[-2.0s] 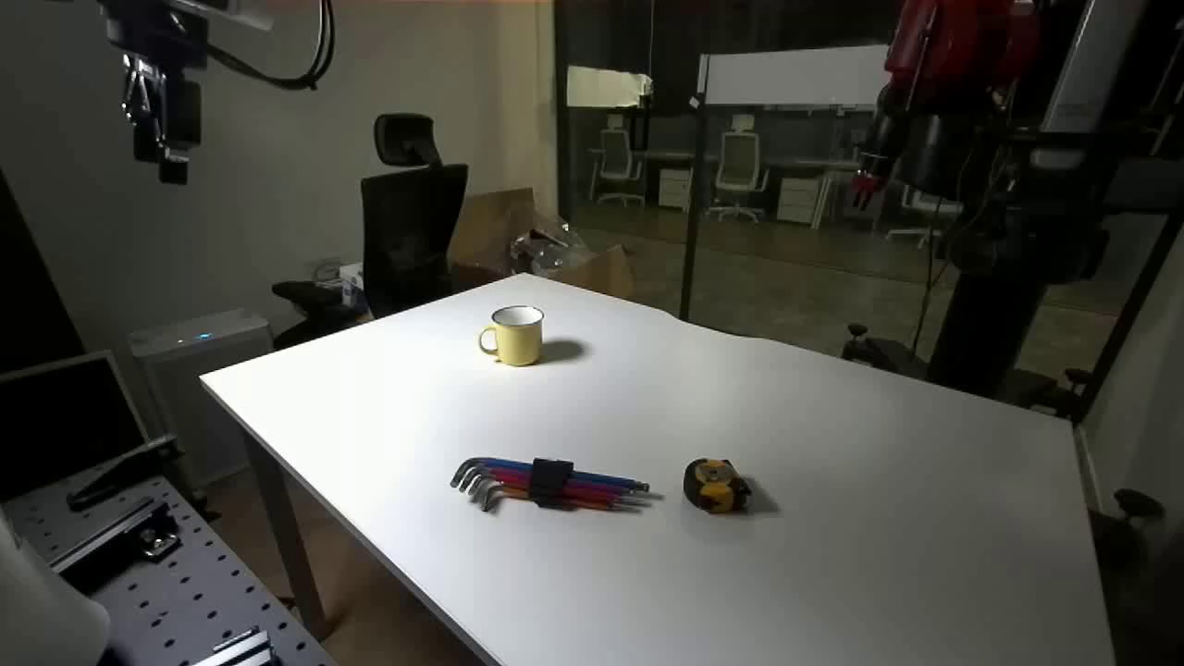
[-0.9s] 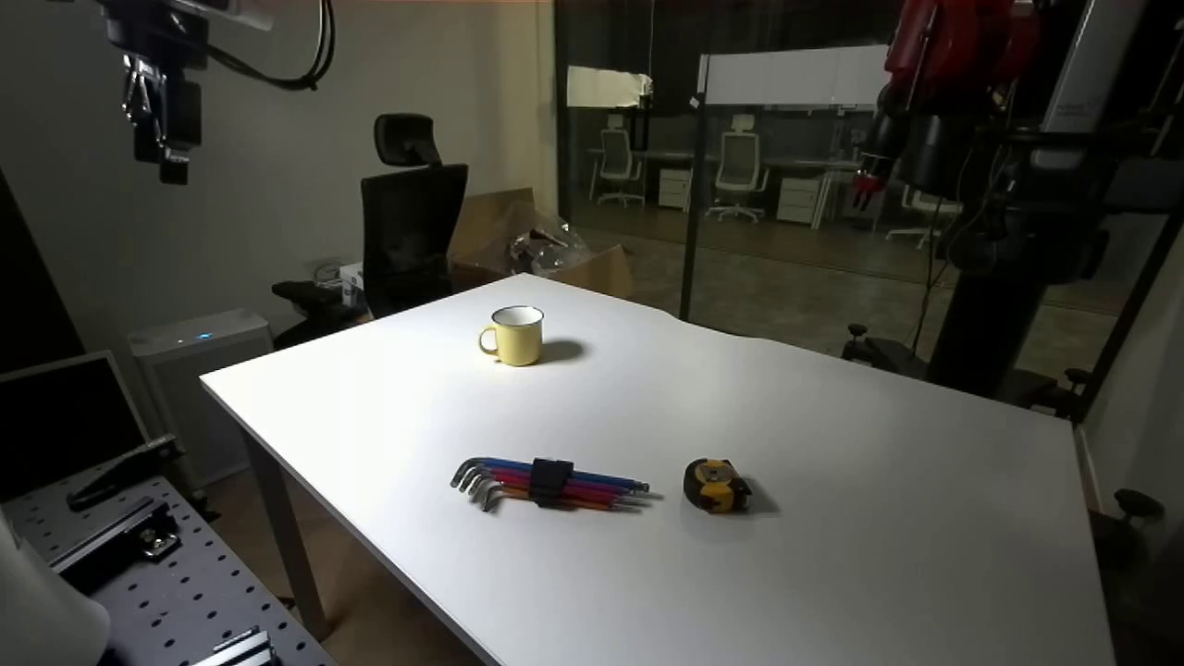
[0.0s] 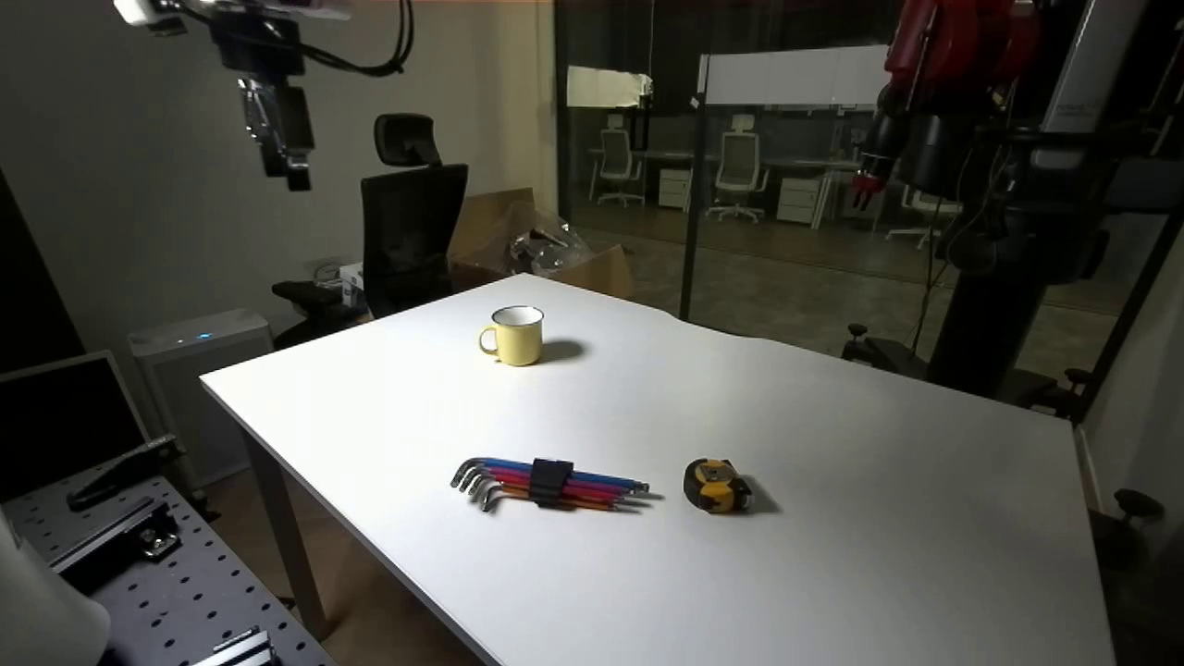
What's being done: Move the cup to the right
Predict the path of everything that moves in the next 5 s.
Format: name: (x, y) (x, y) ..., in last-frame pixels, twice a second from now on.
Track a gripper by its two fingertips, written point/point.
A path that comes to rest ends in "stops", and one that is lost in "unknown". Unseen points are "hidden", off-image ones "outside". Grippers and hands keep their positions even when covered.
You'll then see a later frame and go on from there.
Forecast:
gripper: (299, 188)/(277, 173) (360, 207)/(340, 195) (450, 218)/(443, 202) (507, 250)/(504, 233) (523, 265)/(512, 250) (537, 280)/(516, 273) (551, 276)/(531, 263) (534, 292)/(517, 272) (524, 293)/(508, 273) (527, 308)/(505, 289) (527, 312)/(505, 294)

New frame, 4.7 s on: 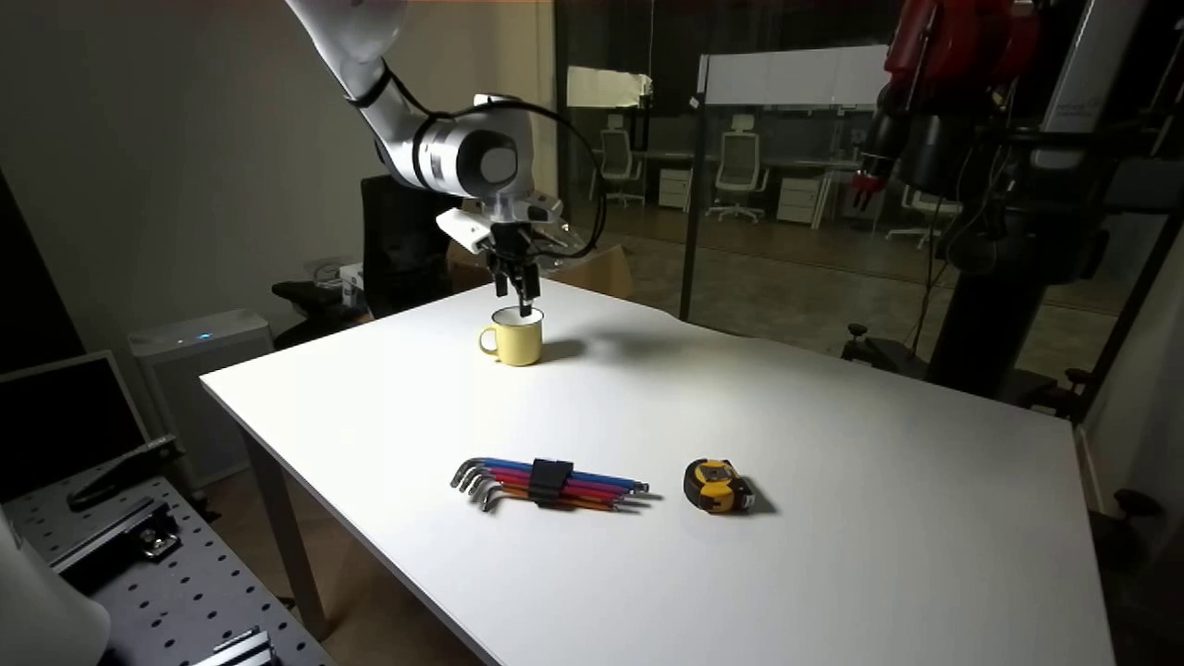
yellow mug: (516, 335) (516, 335) (516, 335) (516, 335) (519, 334) (525, 331) (525, 331) (525, 330) (525, 329) (530, 335) (530, 356)
gripper: (526, 312)/(504, 293) (526, 313)/(503, 294) (523, 302)/(498, 286) (526, 311)/(502, 295) (523, 321)/(503, 306) (518, 321)/(510, 315) (516, 318)/(513, 316) (516, 318)/(513, 316) (516, 318)/(513, 316) (522, 320)/(519, 318) (518, 339)/(516, 336)

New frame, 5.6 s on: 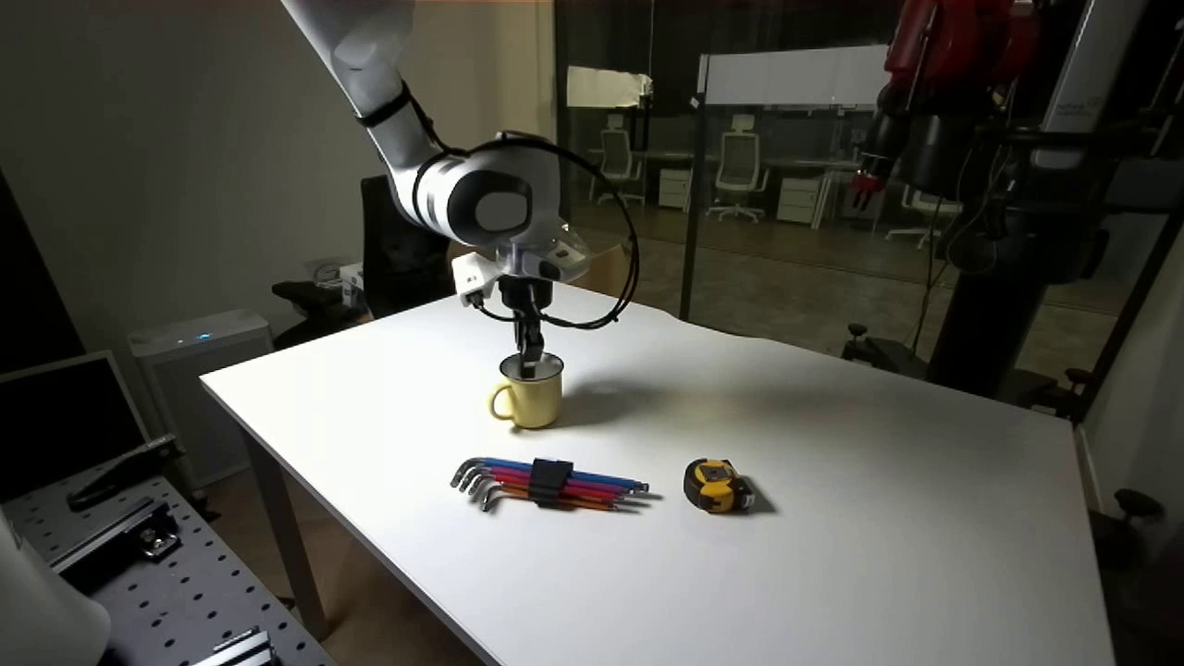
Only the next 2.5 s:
gripper: (529, 374)/(528, 371) (527, 367)/(526, 364) (526, 363)/(524, 359) (524, 366)/(522, 360) (521, 384)/(512, 361) (529, 370)/(515, 339)

